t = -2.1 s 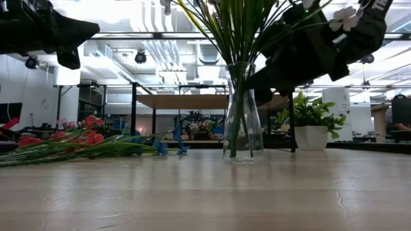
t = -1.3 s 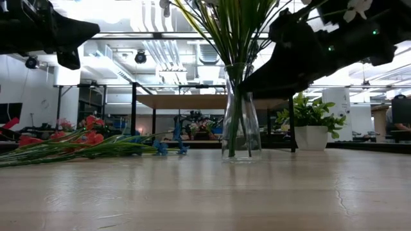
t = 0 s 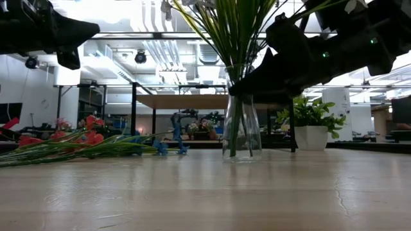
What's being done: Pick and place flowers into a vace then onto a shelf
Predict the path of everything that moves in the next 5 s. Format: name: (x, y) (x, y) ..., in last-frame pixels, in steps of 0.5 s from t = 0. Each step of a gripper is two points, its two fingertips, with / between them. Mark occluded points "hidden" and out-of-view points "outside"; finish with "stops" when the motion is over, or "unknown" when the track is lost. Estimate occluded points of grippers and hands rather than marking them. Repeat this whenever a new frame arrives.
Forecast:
clear glass vase: (241, 114) (242, 113) (257, 101) (271, 94) (279, 108) (279, 111) (275, 111) stops
white flowers with green stems: (241, 46) (241, 44) (260, 35) (277, 30) (283, 40) (286, 41) (282, 42) stops
robot's right gripper: (228, 92)/(232, 99) (229, 93)/(229, 97) (234, 68)/(223, 75) (276, 63)/(254, 69) (278, 84)/(256, 89) (284, 89)/(254, 95) (278, 78)/(241, 90) (303, 70)/(266, 86) (315, 78)/(288, 90) (315, 87)/(303, 96) (319, 66)/(311, 74)

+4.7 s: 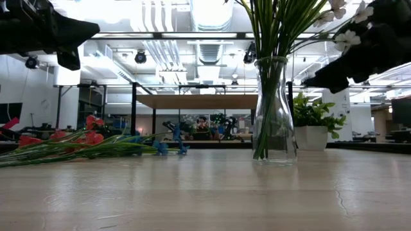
robot's left gripper: (97, 29)/(97, 29) (97, 29)/(97, 29) (98, 32)/(98, 31) (115, 19)/(110, 2) (136, 34)/(142, 19) (116, 65)/(131, 55) (73, 100)/(91, 99) (40, 121)/(61, 126) (11, 134)/(37, 141) (4, 148)/(33, 155) (25, 144)/(53, 148)
robot's right gripper: (314, 76)/(305, 85) (320, 63)/(313, 71) (320, 67)/(314, 75) (319, 74)/(313, 81) (317, 84)/(312, 90) (317, 87)/(312, 93) stops

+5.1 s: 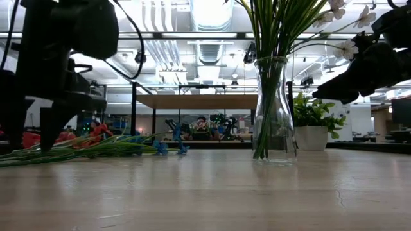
red flowers with green stems: (60, 144) (59, 145) (56, 143) (57, 131) (120, 57) (168, 7) (201, 0) (230, 0) (240, 0) (241, 1) (242, 5)
robot's left gripper: (22, 148)/(49, 153) (14, 163)/(41, 168) (15, 160)/(24, 163) (20, 146)/(20, 146) (107, 72)/(107, 72) outside outside outside outside outside outside

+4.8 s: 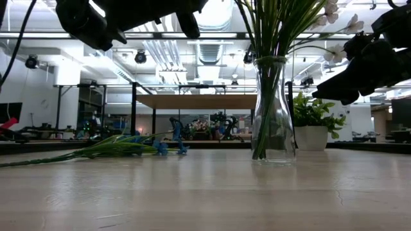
clear glass vase: (273, 111) (269, 111) (265, 111) (261, 111) (258, 111) (254, 111) (250, 110) stops
white flowers with green stems: (281, 44) (278, 43) (275, 42) (272, 42) (268, 42) (264, 42) (261, 42) stops
red flowers with green stems: (241, 2) (243, 9) (244, 15) (245, 22) (244, 27) (243, 31) (243, 36) (243, 37) stops
robot's left gripper: outside outside (237, 1)/(237, 1) (244, 15)/(244, 15) (246, 25)/(246, 24) (248, 29)/(248, 29) (248, 32)/(248, 32) (247, 31)/(247, 24) (236, 26)/(234, 9) (225, 22)/(221, 5) (187, 22)/(179, 1)

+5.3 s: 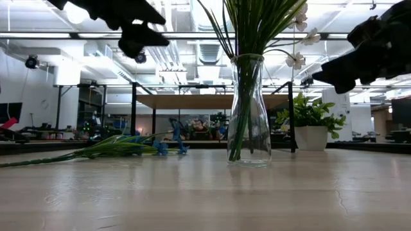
blue flowers with green stems: (106, 150) (106, 150) (106, 150) (106, 150) (107, 149) (110, 138) (128, 83) (164, 24) (196, 1) (212, 1) (220, 4)
robot's left gripper: (170, 35)/(167, 16) (147, 79)/(153, 66) (120, 128)/(135, 120) (109, 144)/(125, 143) (99, 163)/(112, 165) (101, 148)/(101, 148) (118, 87)/(118, 87) (171, 25)/(171, 25) outside outside outside
robot's right gripper: (320, 69)/(311, 77) (323, 61)/(315, 68) (322, 66)/(315, 73) stops

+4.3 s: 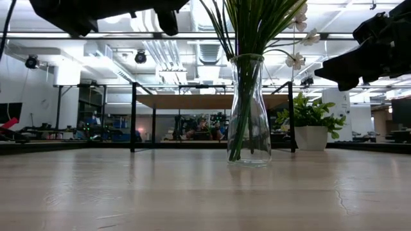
blue flowers with green stems: (209, 0) (217, 3) (224, 5) (230, 10) (233, 21) (235, 32) (240, 41) (242, 44) stops
robot's left gripper: outside outside outside outside (238, 25)/(238, 25) (239, 36)/(239, 36) (236, 30)/(236, 21) (225, 16)/outside outside (139, 12)/outside (114, 41)/(113, 40)

